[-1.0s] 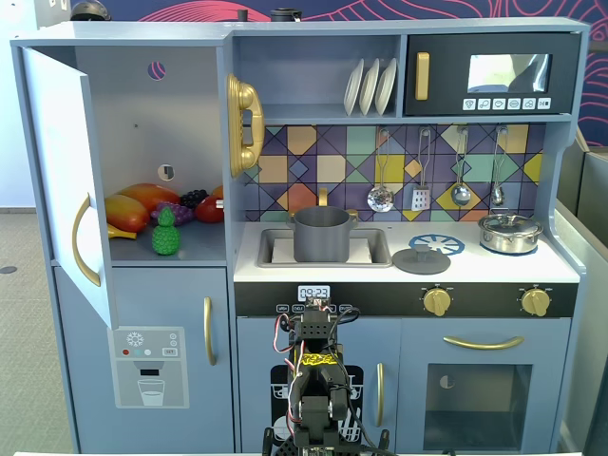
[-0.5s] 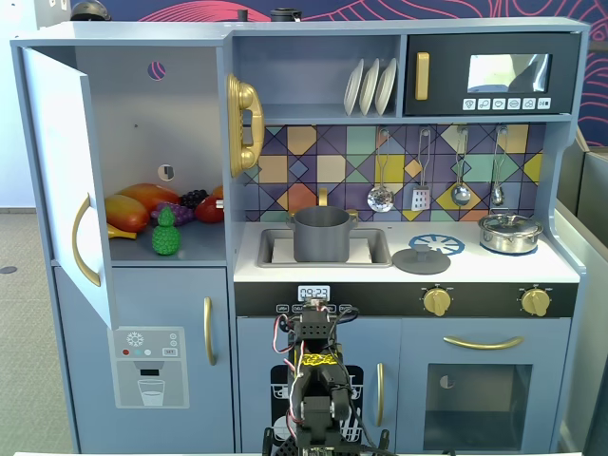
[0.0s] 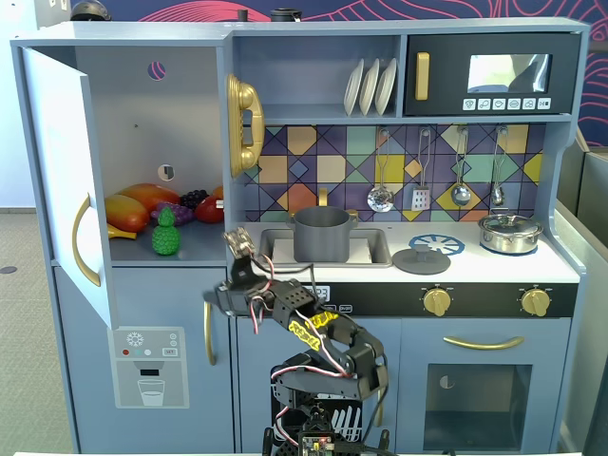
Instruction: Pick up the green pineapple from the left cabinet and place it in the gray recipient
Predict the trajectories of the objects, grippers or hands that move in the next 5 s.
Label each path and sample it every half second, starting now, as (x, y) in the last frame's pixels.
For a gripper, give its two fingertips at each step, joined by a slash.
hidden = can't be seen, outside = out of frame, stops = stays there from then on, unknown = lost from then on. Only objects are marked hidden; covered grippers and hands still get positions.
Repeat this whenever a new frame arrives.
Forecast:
green toy pineapple: (166, 234) (166, 234) (166, 234) (166, 234) (166, 234) (166, 234) (166, 234) (175, 226) (191, 212) (222, 197) (295, 179)
black robot gripper: (202, 296)/(206, 294) (182, 256)/(188, 255) (158, 256)/(197, 240) (151, 251)/(196, 234) (144, 250)/(190, 233) (139, 249)/(183, 233) (136, 244)/(178, 230) (146, 234)/(186, 221) (166, 221)/(202, 208) (201, 204)/(233, 193) (281, 180)/(309, 180)

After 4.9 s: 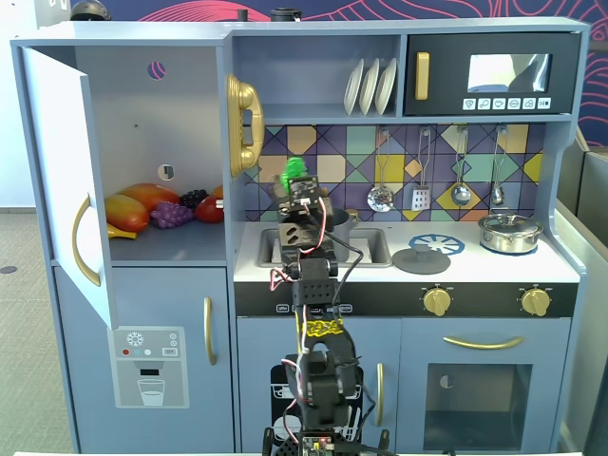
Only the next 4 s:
green toy pineapple: (295, 179) hidden hidden hidden hidden hidden (321, 237) stops
black robot gripper: (277, 178)/(306, 177) (295, 191)/(323, 191) (303, 199)/(331, 199) (298, 201)/(337, 201) (303, 237)/(334, 237) (310, 282)/(328, 282) (316, 324)/(323, 324) (314, 330)/(320, 330) (316, 330)/(321, 330)

